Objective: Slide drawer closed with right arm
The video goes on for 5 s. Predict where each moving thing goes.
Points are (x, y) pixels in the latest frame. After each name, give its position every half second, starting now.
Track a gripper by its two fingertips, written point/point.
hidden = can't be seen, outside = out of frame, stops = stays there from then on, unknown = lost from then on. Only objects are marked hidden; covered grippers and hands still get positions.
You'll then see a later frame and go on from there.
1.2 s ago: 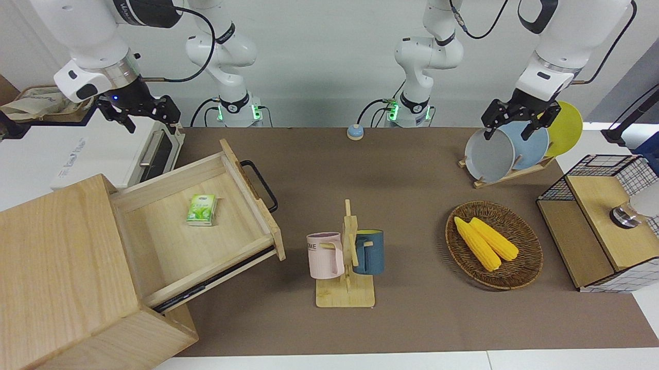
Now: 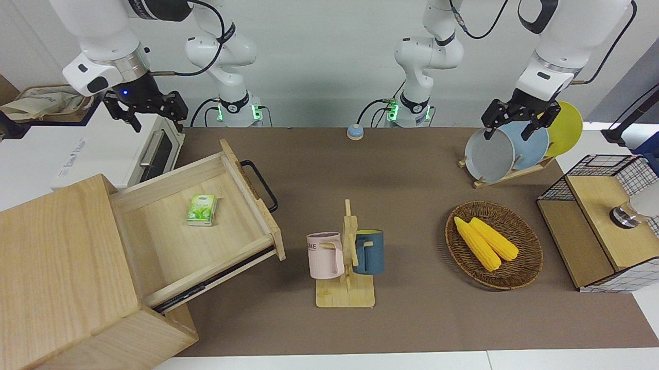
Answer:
wooden drawer with black handle: (196, 223) (196, 223) (196, 223) (196, 223) (196, 223) (196, 223) (196, 223) (195, 224) (193, 225) (191, 226) (172, 235)
small green packet: (202, 210) (202, 210) (202, 210) (202, 210) (202, 210) (202, 210) (202, 210) (201, 210) (198, 211) (196, 211) (176, 221)
robot's right gripper: (141, 130)/(180, 130) (156, 132)/(164, 132) (162, 132)/(162, 132) (195, 123)/(195, 123) (255, 120)/(255, 120) (294, 144)/(294, 144) (295, 169)/(296, 169) (289, 181)/(289, 181) (277, 190)/(277, 190) (270, 193)/(270, 193) (250, 203)/(251, 203)

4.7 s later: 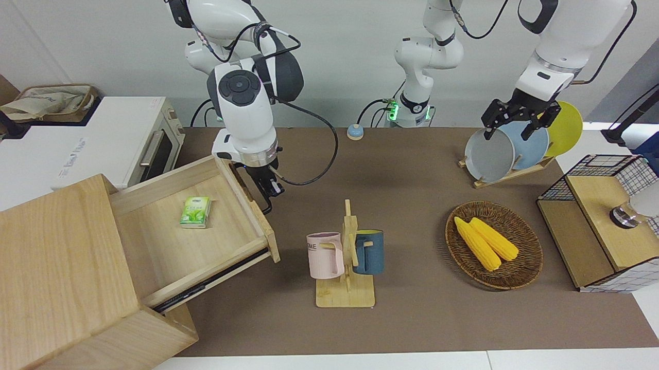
wooden drawer with black handle: (191, 226) (164, 239) (155, 244) (129, 257) (109, 267) (98, 273) (94, 275) stops
small green packet: (196, 212) (167, 224) (159, 228) hidden hidden hidden hidden hidden hidden hidden hidden
robot's right gripper: (265, 195)/(265, 195) (245, 204)/(246, 205) (224, 208)/(225, 209) (199, 210)/(199, 210) (179, 210)/(179, 210) (161, 209)/(162, 209) (156, 208)/(156, 208) (154, 210)/(155, 210) (158, 211)/(158, 211) (194, 192)/(194, 192) (184, 157)/(184, 157)

